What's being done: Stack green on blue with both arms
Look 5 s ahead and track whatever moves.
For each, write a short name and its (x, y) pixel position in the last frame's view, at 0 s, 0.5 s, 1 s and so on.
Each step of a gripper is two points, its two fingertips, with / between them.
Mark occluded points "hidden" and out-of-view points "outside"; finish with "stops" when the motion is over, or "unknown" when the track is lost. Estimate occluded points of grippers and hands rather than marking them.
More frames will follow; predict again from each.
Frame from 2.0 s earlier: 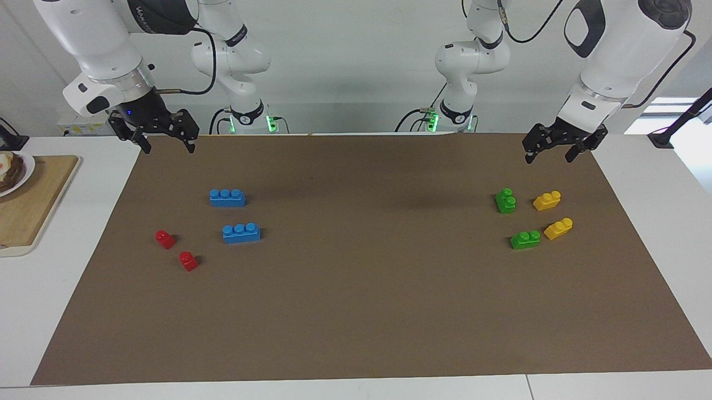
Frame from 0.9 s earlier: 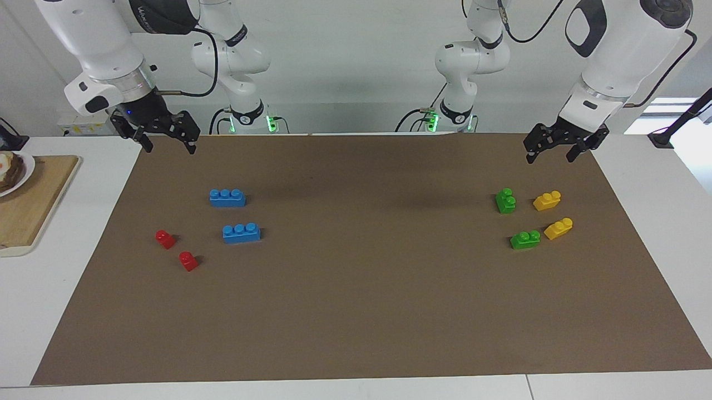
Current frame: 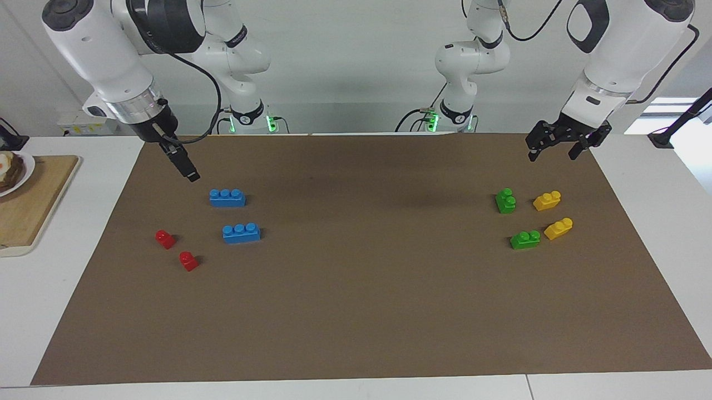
robot's left gripper: (535, 157)/(572, 155) (535, 158)/(569, 155) (529, 160)/(563, 157) (534, 161)/(567, 158) (536, 163)/(569, 159) (532, 166)/(564, 162) (530, 167)/(562, 163) (529, 167)/(561, 163) (526, 168)/(556, 164) (526, 164)/(556, 160) (529, 153)/(560, 148)
robot's right gripper: (187, 157)/(198, 182) (199, 175)/(201, 204) (204, 188)/(202, 218) (216, 202)/(212, 230) (221, 212)/(218, 240) (225, 218)/(224, 245) (228, 221)/(227, 248) (231, 224)/(232, 249) (235, 228)/(234, 249) (236, 236)/(236, 245) (255, 234)/(255, 245)

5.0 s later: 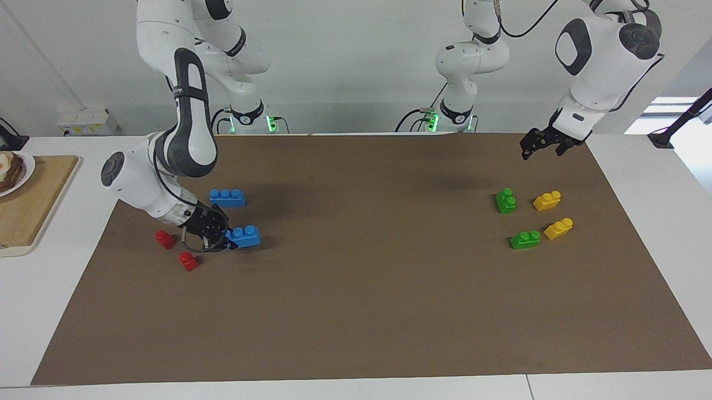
blue toy brick: (243, 237) (340, 218) (366, 219) (375, 227) stops
green toy brick: (505, 201) (505, 201) (505, 201) (505, 201) (505, 201) (505, 201) (505, 201) (506, 201) (509, 198) (488, 184) (438, 186)
robot's left gripper: (529, 152)/(560, 148) (525, 156)/(555, 151) (520, 168)/(549, 163) (512, 180)/(540, 175) (505, 195)/(532, 190) (500, 204)/(526, 199) (497, 205)/(519, 201) (502, 205)/(512, 203) (508, 201)/(517, 198) (481, 187)/(488, 180) (435, 193)/(437, 184)
robot's right gripper: (257, 234)/(258, 244) (331, 218)/(332, 228) (364, 221)/(364, 231) (367, 225)/(368, 235) stops

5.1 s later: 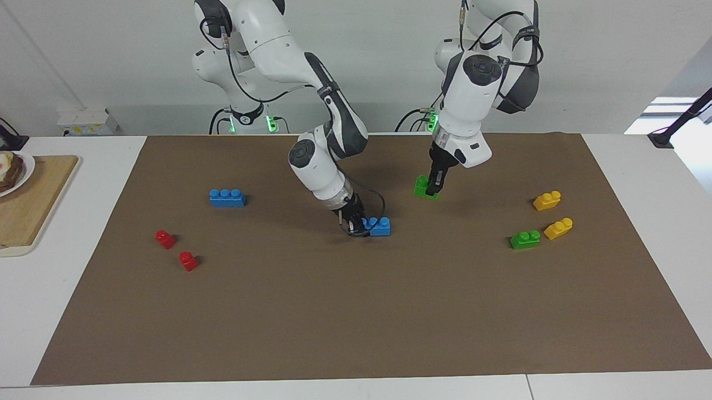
green toy brick: (427, 188) (412, 200) (391, 214) (381, 217) stops
robot's left gripper: (431, 194)/(432, 185) (416, 207)/(414, 198) (394, 220)/(391, 210) (387, 222)/(384, 212) (387, 224)/(384, 215) (385, 224)/(382, 214) (384, 223)/(381, 214) (384, 226)/(380, 210) (392, 230)/(385, 205) (437, 207)/(435, 179) (513, 192)/(522, 166)
robot's right gripper: (367, 226)/(367, 235) (367, 226)/(367, 235) (367, 226)/(367, 235) (367, 226)/(367, 235) (367, 226)/(367, 235) (367, 226)/(367, 235) (367, 226)/(367, 235) (367, 226)/(367, 235) (367, 226)/(367, 236) (363, 220)/(362, 245) (344, 222)/(339, 250)

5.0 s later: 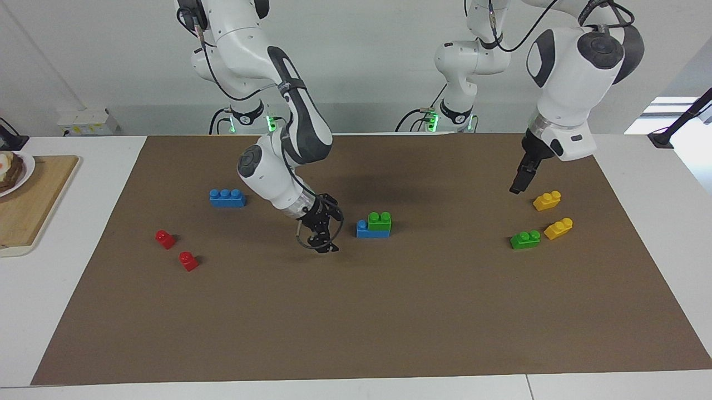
robot's left gripper: (515, 191)/(524, 165) (521, 172)/(545, 156) (533, 158)/(564, 148) (526, 163)/(558, 154) (531, 156)/(565, 150) (529, 155)/(564, 150) stops
robot's right gripper: (343, 222)/(338, 250) (302, 221)/(301, 249) (224, 205)/(241, 225) (172, 177)/(207, 183) (150, 159)/(190, 161) stops

